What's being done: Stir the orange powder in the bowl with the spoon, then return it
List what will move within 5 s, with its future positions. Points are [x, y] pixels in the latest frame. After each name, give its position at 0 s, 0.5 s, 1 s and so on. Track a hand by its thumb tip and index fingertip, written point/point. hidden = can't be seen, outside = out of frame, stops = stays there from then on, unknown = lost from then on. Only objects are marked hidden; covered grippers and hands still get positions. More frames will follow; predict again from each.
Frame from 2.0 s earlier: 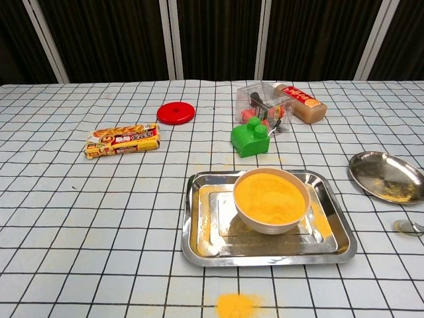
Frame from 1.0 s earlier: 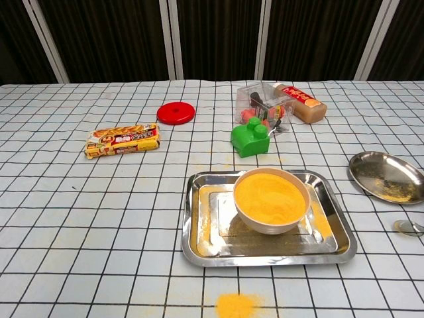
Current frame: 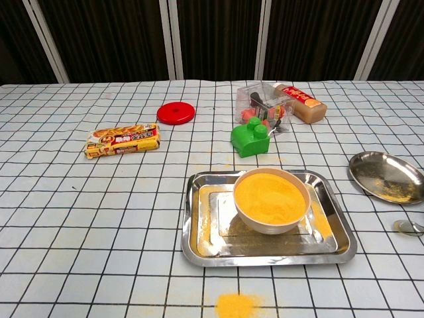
metal spoon: [412, 228] [412, 228] [412, 228] [412, 228] [412, 228] [412, 230] [410, 223] [401, 187] [361, 178] [310, 186] [290, 189]
five-fingered robot hand: outside outside outside outside outside outside outside outside [385, 177]/[386, 171] [348, 184]/[348, 178] [328, 187]/[326, 178]

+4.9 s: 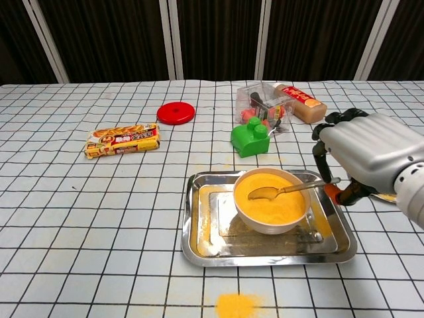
five-fingered robot hand: [327, 186]/[328, 180] [333, 191]/[318, 168] [336, 192]/[325, 175] [327, 194]/[319, 181] [321, 195]/[315, 184] [316, 197]/[312, 187] [316, 197]/[311, 188] [315, 195]/[312, 189] [315, 192]/[312, 187] [313, 190]/[311, 185] [309, 189]/[307, 183]

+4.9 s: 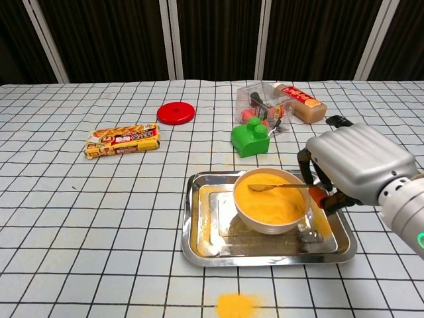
metal spoon: [288, 186] [278, 184] [273, 188] [287, 177] [304, 176] [309, 191] [317, 201] [313, 203] [298, 195] [287, 182] [286, 178]
five-fingered robot hand: [311, 189]/[309, 184] [300, 188]/[299, 182] [293, 192]/[291, 186] [306, 180]/[305, 175] [323, 178]/[322, 173] [328, 193]/[327, 187] [338, 202]/[336, 196] [332, 206]/[330, 200] [313, 197]/[311, 191] [302, 175]/[299, 170] [299, 167]/[297, 162]

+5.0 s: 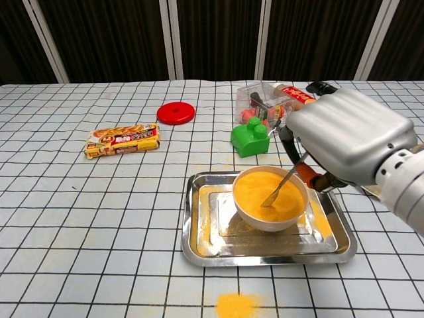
metal spoon: [286, 178] [286, 177] [282, 171] [292, 177] [297, 182] [288, 173] [288, 160] [285, 160] [280, 170] [294, 177] [295, 169]
five-fingered robot hand: [299, 167]/[297, 162] [299, 164]/[296, 160] [296, 157]/[294, 153] [308, 163]/[306, 158] [313, 170]/[310, 165] [304, 160]/[302, 155] [304, 147]/[301, 142] [301, 147]/[298, 142] [298, 160]/[295, 155] [313, 168]/[310, 162] [314, 159]/[311, 154]

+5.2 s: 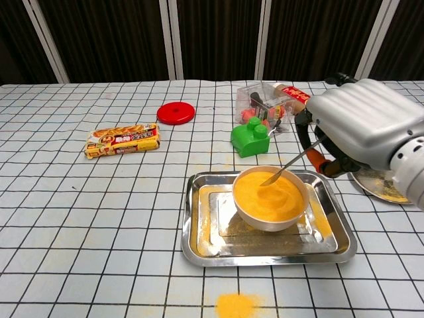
metal spoon: [291, 162] [281, 171] [293, 180] [301, 180] [300, 188] [299, 185] [284, 170] [298, 160] [293, 174] [288, 169] [299, 159]
five-fingered robot hand: [309, 152]/[307, 146] [299, 162]/[297, 157] [312, 175]/[309, 170] [320, 170]/[317, 165] [318, 175]/[315, 170] [319, 174]/[316, 169] [302, 158]/[299, 154] [317, 148]/[314, 144] [313, 161]/[309, 156] [306, 153]/[302, 149] [317, 144]/[313, 139]

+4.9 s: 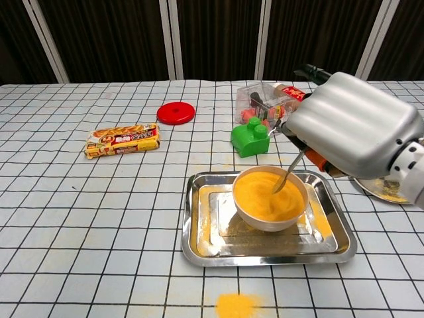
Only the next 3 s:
metal spoon: [291, 168] [332, 123] [387, 149] [399, 171] [412, 169] [400, 184] [400, 181]
five-fingered robot hand: [308, 152]/[303, 148] [353, 111]/[350, 106] outside outside outside outside outside

